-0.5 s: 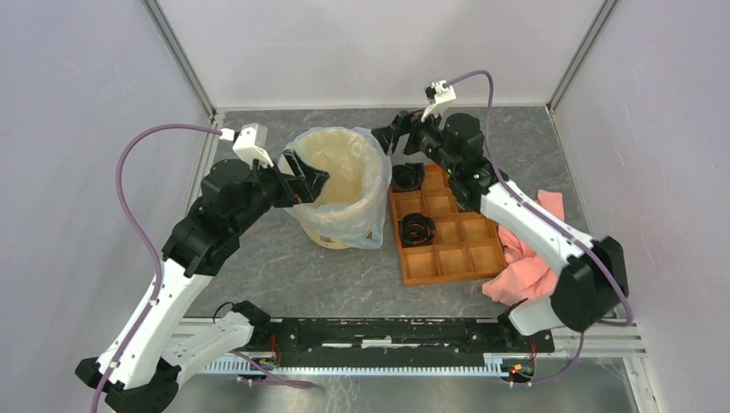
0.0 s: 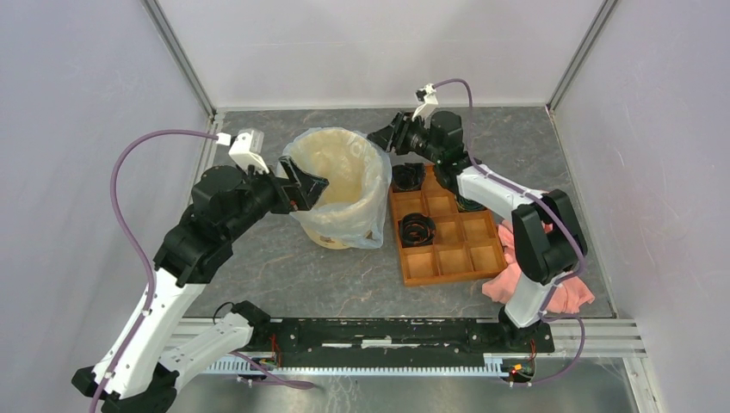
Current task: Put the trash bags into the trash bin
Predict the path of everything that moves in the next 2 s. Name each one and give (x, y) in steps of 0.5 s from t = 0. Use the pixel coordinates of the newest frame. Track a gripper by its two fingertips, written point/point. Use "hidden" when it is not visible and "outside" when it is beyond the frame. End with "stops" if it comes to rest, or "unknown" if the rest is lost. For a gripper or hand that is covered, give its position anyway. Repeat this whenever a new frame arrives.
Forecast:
yellow trash bin lined with translucent bag: (338, 186) (312, 204) (267, 242) (258, 250) (258, 250)
robot's left gripper: (297, 182)/(326, 181) (294, 183)/(323, 182) (285, 181)/(314, 182) (284, 176)/(313, 175) (243, 159)/(275, 156)
robot's right gripper: (369, 136)/(379, 135) (339, 166)/(346, 165) (285, 197)/(300, 195) (368, 172)/(390, 165) (448, 176)/(482, 154)

